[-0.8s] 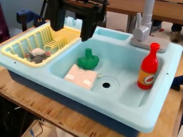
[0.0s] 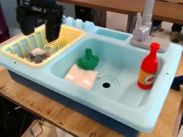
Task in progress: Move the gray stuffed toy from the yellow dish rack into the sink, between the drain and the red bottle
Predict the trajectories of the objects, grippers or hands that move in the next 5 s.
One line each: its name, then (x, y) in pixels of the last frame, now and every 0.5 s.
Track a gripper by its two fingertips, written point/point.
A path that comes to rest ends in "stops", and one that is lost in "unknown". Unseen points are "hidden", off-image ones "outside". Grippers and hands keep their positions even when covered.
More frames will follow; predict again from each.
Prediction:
gray stuffed mouse: (38, 57) (38, 57) (38, 57) (38, 57) (38, 57) (48, 40) (66, 40) (93, 66) (111, 85) (119, 92) (121, 94)
black gripper: (28, 35)/(51, 41) (27, 39)/(48, 45) (27, 47)/(47, 53) (30, 54)/(45, 59) (32, 54)/(44, 58) (42, 34)/(55, 39) (60, 32)/(73, 38) (86, 57)/(101, 63) (104, 76)/(118, 84) (111, 84)/(126, 92) (105, 88)/(129, 100)

